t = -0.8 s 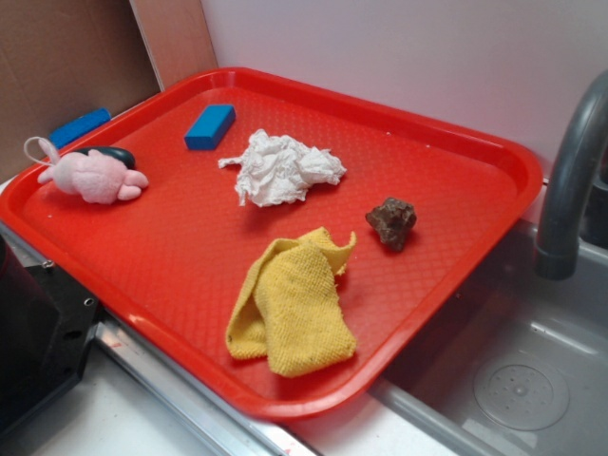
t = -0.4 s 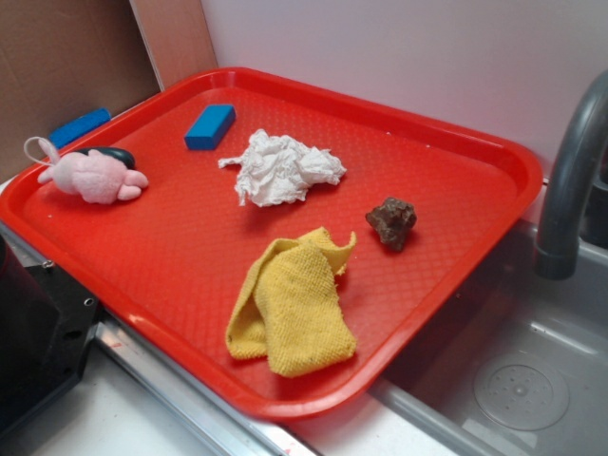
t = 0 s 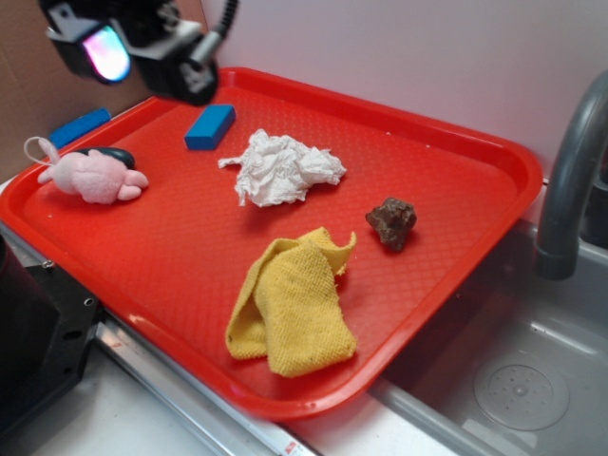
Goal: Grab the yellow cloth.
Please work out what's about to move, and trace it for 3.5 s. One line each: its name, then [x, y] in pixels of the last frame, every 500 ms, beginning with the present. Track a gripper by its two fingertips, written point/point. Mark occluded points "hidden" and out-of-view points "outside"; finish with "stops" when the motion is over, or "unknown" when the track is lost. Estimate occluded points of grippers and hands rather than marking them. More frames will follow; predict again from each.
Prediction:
yellow cloth: [292, 302] [292, 302] [292, 302] [271, 287] [180, 182] [90, 78] [84, 63] [95, 68]
robot's right gripper: [127, 81]/[193, 97] [231, 227]/[304, 242] [259, 285]/[332, 307] [261, 294]/[325, 321] [250, 292]/[280, 306] [136, 95]/[152, 104] [74, 15]/[86, 25] [136, 71]/[149, 81]

